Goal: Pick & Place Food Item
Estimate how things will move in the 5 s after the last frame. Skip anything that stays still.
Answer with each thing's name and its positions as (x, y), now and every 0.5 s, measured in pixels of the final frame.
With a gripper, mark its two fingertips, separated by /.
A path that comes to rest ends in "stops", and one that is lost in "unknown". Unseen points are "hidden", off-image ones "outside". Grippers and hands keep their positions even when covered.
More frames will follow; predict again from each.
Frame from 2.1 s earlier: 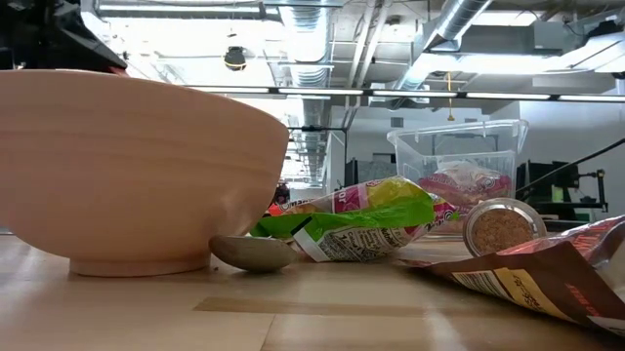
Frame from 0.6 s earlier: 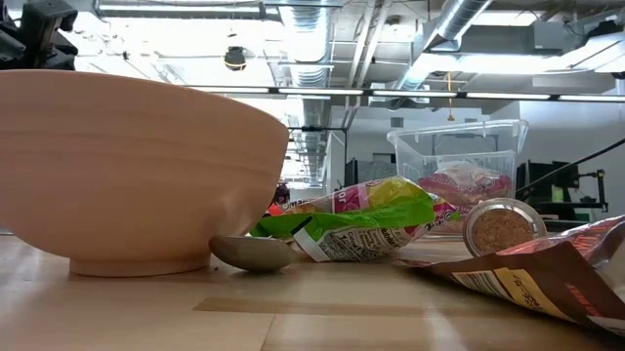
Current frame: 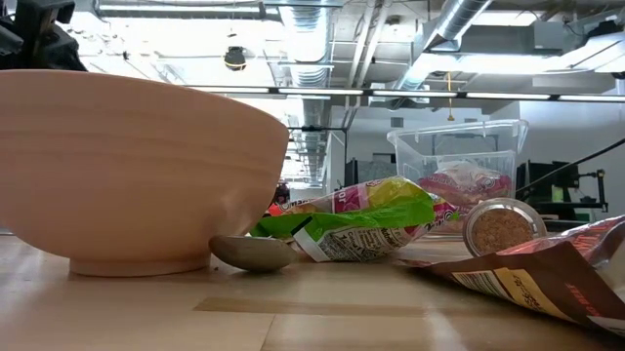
robot's left gripper: (108, 118)/(117, 96) (116, 109)/(125, 84) (119, 95)/(127, 63) (136, 8)/outside outside outside (278, 99)/(278, 99) (233, 136)/(233, 136) (224, 71)/(224, 71) outside outside

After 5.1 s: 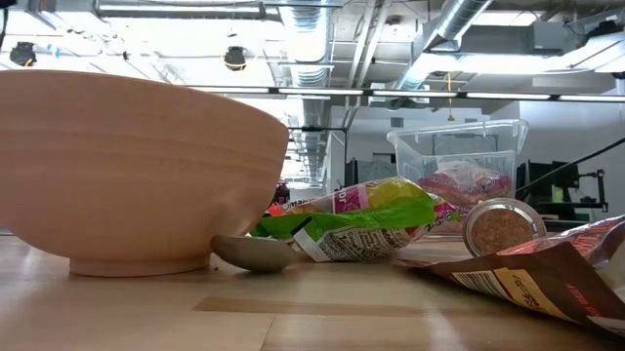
gray-handled utensil: hidden hidden hidden hidden hidden hidden hidden hidden hidden (146, 67) (126, 113)
robot's left gripper: outside outside outside outside outside outside outside outside outside (83, 74)/(83, 74) (57, 107)/(57, 107)

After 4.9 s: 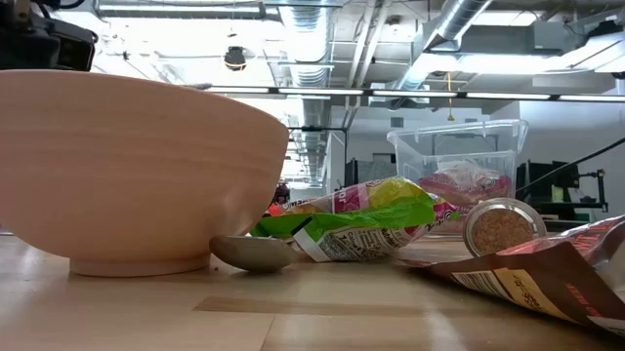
gray-handled utensil: (127, 112) (122, 116) (112, 96) hidden hidden hidden hidden hidden hidden hidden hidden
robot's left gripper: (60, 103)/(60, 103) (57, 107)/(57, 107) (56, 94)/(56, 94) (44, 119)/(44, 119) (60, 123)/(60, 123) (54, 129)/(54, 129) (61, 130)/(60, 127) (90, 112)/(87, 102) (191, 38)/(187, 21) (284, 13)/outside (356, 29)/(356, 23)

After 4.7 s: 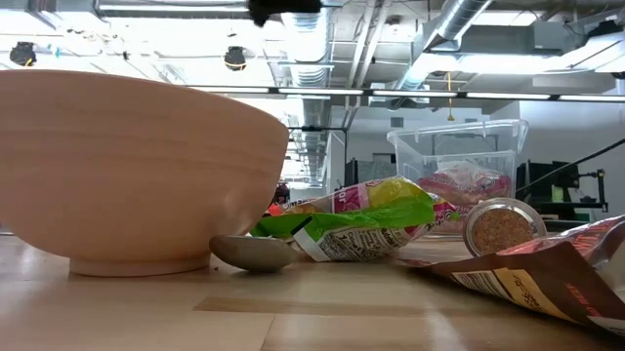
orange chicken ramen packet: (306, 220) (306, 220) (306, 220) (306, 220) (308, 215) (330, 162) (379, 47) (385, 51) (390, 43) (395, 33) (401, 26)
robot's left gripper: outside (343, 95)/(342, 93) (338, 171)/(334, 175) (335, 188)/(331, 193) (322, 202)/(322, 203) (339, 136)/(339, 136) (361, 2)/(361, 2) (372, 16)/(372, 16) outside outside outside

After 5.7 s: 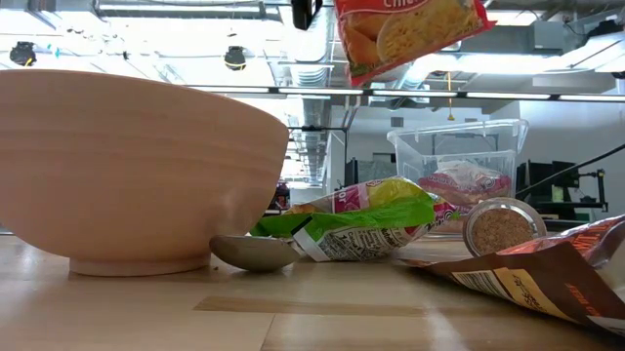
orange chicken ramen packet: (410, 15) (442, 37) (474, 60) (479, 84) (454, 114) (450, 130) (458, 142) (456, 149) (464, 160) stops
robot's right gripper: outside (418, 4)/(418, 4) (454, 16)/(454, 16) (473, 56)/(473, 56) (446, 85)/(446, 85) (441, 110)/(441, 110) (455, 117)/(455, 117) (457, 133)/(457, 133) (467, 140)/(467, 140) (458, 160)/(458, 160) (455, 163)/(455, 163)

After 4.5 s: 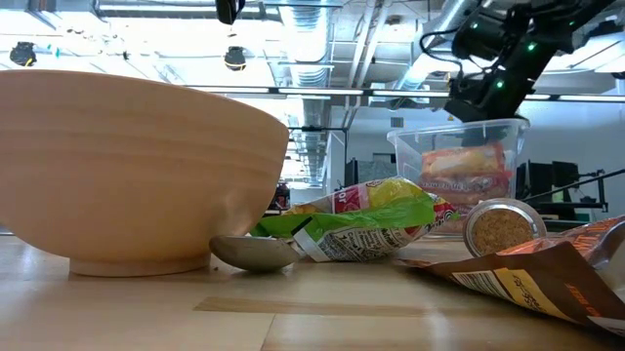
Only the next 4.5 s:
orange chicken ramen packet: (463, 167) (465, 164) (456, 140) (460, 146) (462, 159) (470, 164) stops
robot's right gripper: (458, 160)/(458, 160) (455, 163)/(455, 163) (451, 119)/(451, 119) (453, 124)/(453, 124) (454, 157)/(457, 158) (474, 164)/(483, 166) (456, 143)/(465, 148) (464, 167)/(471, 170) (457, 159)/(464, 161) (459, 73)/(465, 88)

